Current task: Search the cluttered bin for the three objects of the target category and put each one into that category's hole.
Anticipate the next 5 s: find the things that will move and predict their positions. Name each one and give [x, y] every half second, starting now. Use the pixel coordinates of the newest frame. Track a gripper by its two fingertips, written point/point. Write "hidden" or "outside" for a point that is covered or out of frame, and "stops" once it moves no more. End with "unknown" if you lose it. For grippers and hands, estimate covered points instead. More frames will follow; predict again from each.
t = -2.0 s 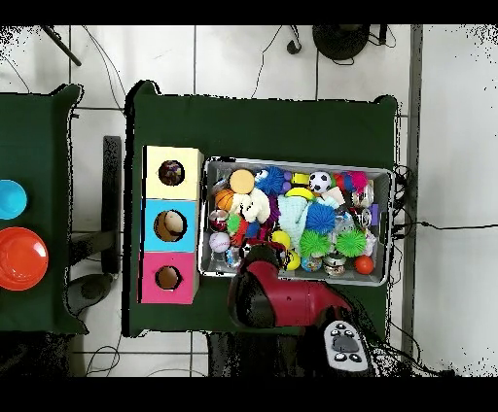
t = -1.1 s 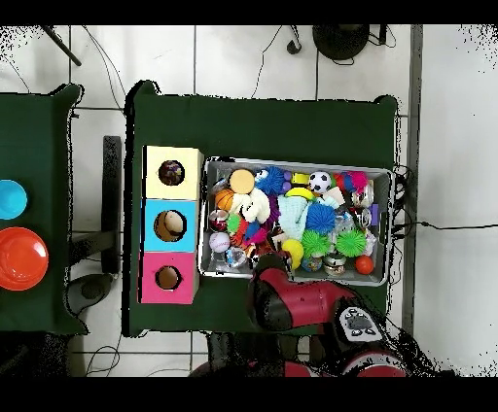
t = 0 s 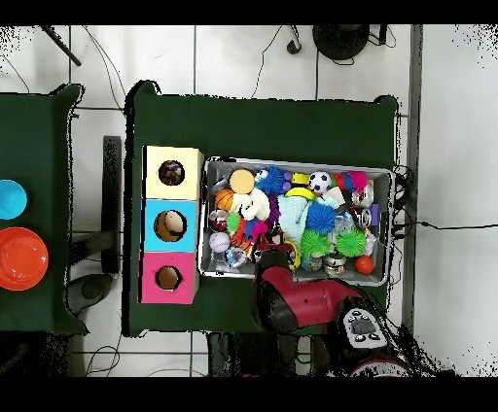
gripper: [266, 232]/[281, 232] [265, 223]/[280, 222] [274, 210]/[289, 209] [293, 199]/[309, 199] [299, 192]/[314, 192] [284, 198]/[298, 197] [284, 195]/[298, 194] [292, 195]/[292, 195] [293, 198]/[293, 198] [293, 207]/[293, 207] [291, 212]/[291, 212]

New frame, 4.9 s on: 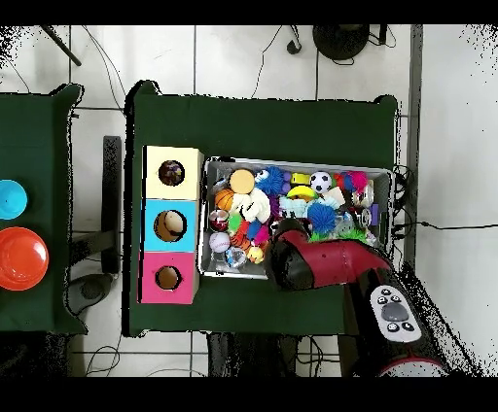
gripper: [292, 211]/[292, 211] [280, 214]/[295, 214] [275, 216]/[290, 215] [266, 223]/[281, 222] [272, 231]/[287, 230] [282, 241]/[296, 240] [286, 239]/[301, 239] [288, 237]/[303, 237] [288, 235]/[303, 235] [286, 226]/[301, 225] [288, 222]/[303, 221]

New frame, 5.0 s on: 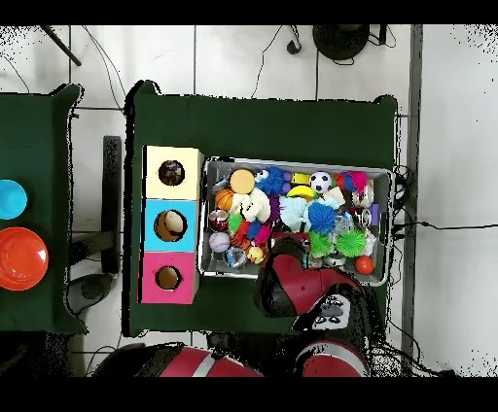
gripper: [288, 222]/[303, 221] [293, 221]/[308, 221] [302, 218]/[312, 219] [308, 217]/[308, 217] [313, 212]/[313, 212] [327, 213]/[327, 213] [331, 214]/[331, 214] [316, 212]/[334, 214] [306, 211]/[324, 212] [298, 211]/[314, 212] [287, 212]/[304, 212]

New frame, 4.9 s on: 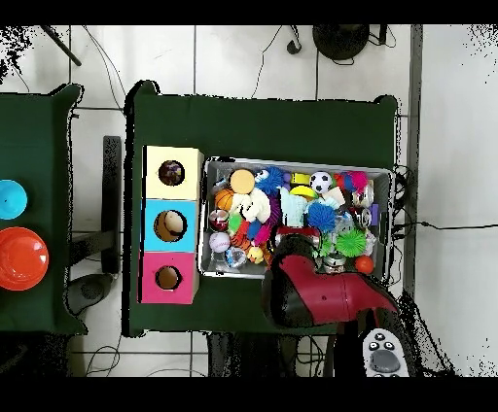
light blue cloth: [296, 214] [296, 214] [296, 214] [297, 214] [305, 212] [319, 211] [323, 211] [324, 211] [325, 213] [331, 216] [333, 219]
blue spiky ball: [321, 216] [321, 217] [321, 217] [321, 217] [323, 218] [326, 219] [327, 219] [327, 219] [328, 220] [332, 223] [334, 225]
yellow toy banana: [303, 191] [303, 191] [303, 191] [303, 191] [305, 191] [305, 191] [305, 191] [305, 191] [306, 193] [310, 197] [310, 198]
pale wooden cube: [335, 197] [335, 197] [335, 197] [335, 197] [336, 197] [338, 197] [340, 197] [340, 197] [342, 197] [345, 199] [346, 200]
gripper: [290, 213]/[306, 213] [275, 213]/[290, 212] [270, 214]/[284, 214] [274, 215]/[289, 215] [289, 206]/[303, 207] [307, 200]/[321, 201] [310, 196]/[324, 198] [310, 196]/[324, 198] [312, 199]/[326, 201] [318, 203]/[332, 206] [319, 205]/[333, 208]

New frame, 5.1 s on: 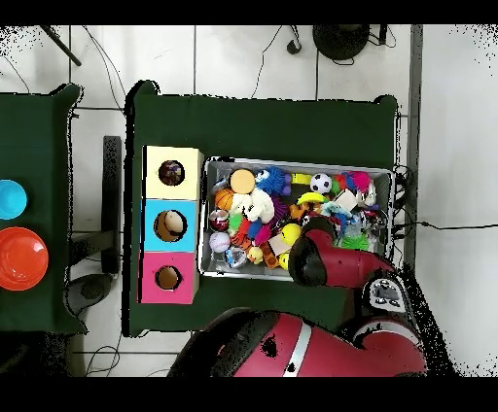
light blue cloth: [334, 219] [333, 221] [331, 224] [329, 227] [328, 228] [327, 229] [320, 234] [314, 237] [313, 237] [310, 238] [302, 240]
yellow tennis ball: [292, 234] [292, 234] [294, 233] [294, 233] [294, 234] [293, 235] [287, 242] [284, 247] [285, 248] [280, 246] [269, 246]
blue spiky ball: [335, 225] [335, 227] [335, 229] [334, 231] [334, 232] [333, 232] [326, 233] [321, 232] [319, 232] [317, 231] [315, 229]
yellow rubber duck: [254, 254] [254, 254] [254, 254] [254, 254] [254, 254] [254, 254] [254, 255] [253, 255] [252, 255] [251, 255] [244, 253]
gripper: [319, 205]/[333, 208] [321, 209]/[335, 212] [318, 216]/[331, 221] [315, 220]/[328, 224] [315, 221]/[328, 225] [313, 223]/[326, 228] [303, 232]/[315, 238] [297, 236]/[309, 243] [295, 236]/[307, 243] [294, 233]/[305, 241] [284, 230]/[295, 237]

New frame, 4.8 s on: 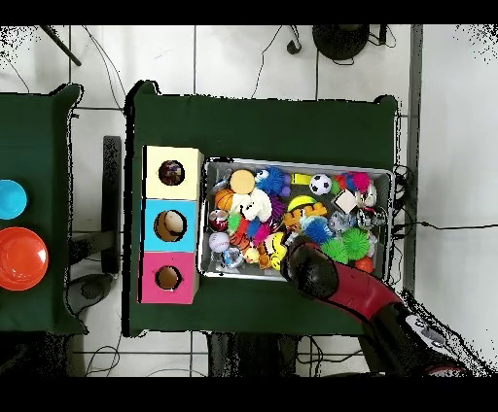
light blue cloth: [307, 239] [294, 242] [284, 245] [281, 246] [279, 248] stops
yellow tennis ball: [276, 243] [258, 251] [244, 258] [239, 262] [236, 263] [237, 264] [244, 265] [246, 264] [240, 262] stops
green spiky ball: [334, 252] [327, 250] [321, 248] stops
white baseball: [219, 242] [218, 235] [216, 230] stops
small orange basketball: [226, 200] [224, 195] [222, 191] stops
yellow rubber duck: [251, 255] [234, 250] [223, 247] stops
gripper: [291, 231]/[303, 238] [270, 233]/[282, 240] [243, 244]/[254, 251] [238, 248]/[249, 254] [235, 250]/[247, 256] [239, 253]/[252, 259] [252, 256]/[265, 263] [274, 266]/[286, 273] [295, 283]/[308, 291] [311, 292]/[323, 299] [316, 290]/[329, 296]

